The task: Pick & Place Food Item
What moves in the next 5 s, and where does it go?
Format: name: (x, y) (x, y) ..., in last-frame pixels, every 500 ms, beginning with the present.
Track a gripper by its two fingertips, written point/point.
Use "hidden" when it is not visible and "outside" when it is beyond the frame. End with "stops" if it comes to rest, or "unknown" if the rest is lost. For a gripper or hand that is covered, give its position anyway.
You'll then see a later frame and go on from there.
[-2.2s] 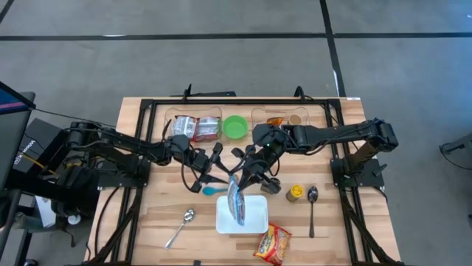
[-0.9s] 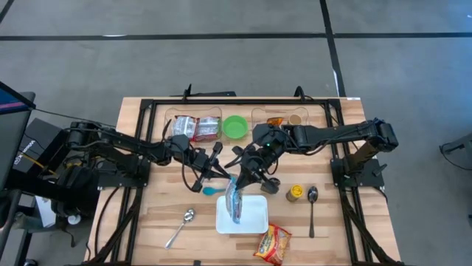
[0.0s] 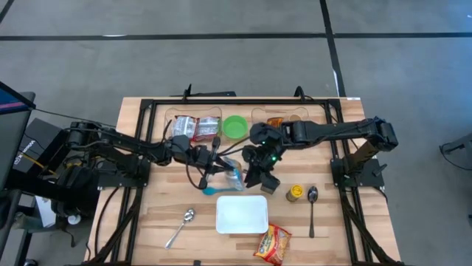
blue and silver candy bag: (234, 174) (238, 168) (239, 149) (226, 132) (212, 116) (206, 103) (209, 106) (210, 111) (212, 116) (213, 119) (213, 121)
robot's left gripper: (234, 169)/(234, 169) (235, 155)/(235, 155) (231, 137)/(231, 137) (218, 117)/(218, 117) (205, 101)/(205, 101) (198, 93)/(198, 93) (201, 96)/(201, 96) (205, 100)/(205, 100) (205, 106)/(205, 106) (207, 110)/(207, 110) (208, 116)/(209, 117)
robot's right gripper: (247, 187)/(246, 183) (250, 182)/(249, 177) (252, 170)/(252, 165) (252, 166)/(252, 161) stops

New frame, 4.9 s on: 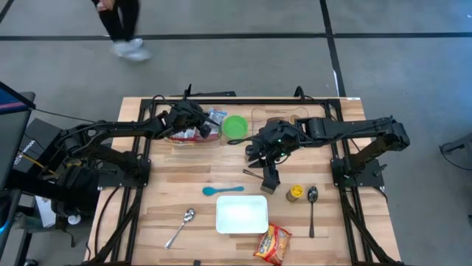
robot's left gripper: (208, 115)/(209, 116) (201, 121)/(203, 123) (207, 121)/(208, 122) (204, 98)/(204, 98) (205, 99)/(205, 99) (210, 110)/(210, 110) (207, 124)/(207, 124) (202, 128)/(202, 128) (200, 132)/(200, 132) (203, 132)/(203, 132) (205, 128)/(205, 128)

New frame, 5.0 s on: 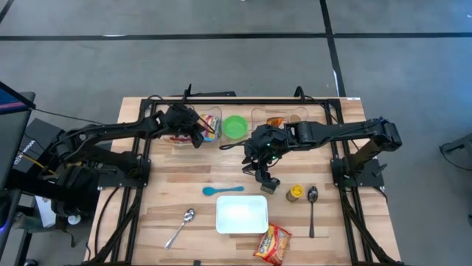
robot's left gripper: (205, 128)/(205, 128) (208, 127)/(208, 127) (210, 152)/(210, 152) (207, 175)/(207, 175) stops
robot's right gripper: (243, 170)/(243, 164) (243, 170)/(243, 164) (243, 170)/(243, 164) (252, 171)/(253, 166) (274, 170)/(276, 165) (280, 181)/(282, 176) (277, 182)/(280, 177) (271, 187)/(275, 177) (269, 187)/(272, 178) (268, 186)/(272, 177) (276, 188)/(278, 178)

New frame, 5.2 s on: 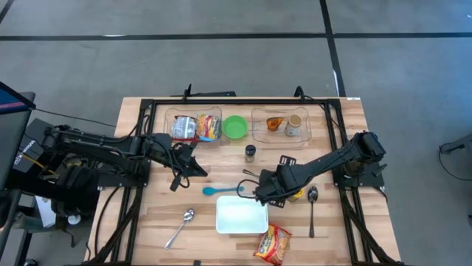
robot's right gripper: (277, 184)/(280, 174) (282, 186)/(285, 176) (274, 193)/(276, 183) (281, 186)/(283, 175) (282, 185)/(284, 176) (273, 187)/(277, 178) (270, 190)/(273, 181) (270, 189)/(273, 180) (270, 189)/(273, 180) (270, 192)/(273, 183) (261, 194)/(264, 185)

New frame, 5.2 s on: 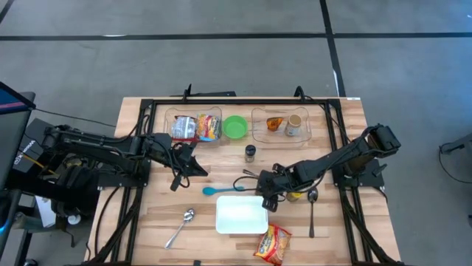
robot's right gripper: (262, 195)/(264, 187) (261, 196)/(263, 187) (265, 190)/(268, 182) (265, 188)/(266, 179) (266, 188)/(266, 179) (266, 186)/(266, 180) (264, 186)/(265, 180) (264, 186)/(265, 180) (262, 183)/(263, 177) (265, 166)/(267, 159) (273, 146)/(275, 139)

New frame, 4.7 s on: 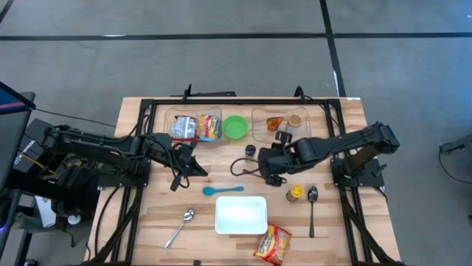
robot's right gripper: (267, 158)/(269, 152) (274, 137)/(277, 131) (274, 128)/(277, 123) (277, 134)/(280, 129) (278, 133)/(282, 128) (277, 134)/(281, 128) (276, 135)/(281, 130) (276, 136)/(283, 128) (278, 136)/(284, 129) (280, 136)/(284, 131) (282, 156)/(283, 154)

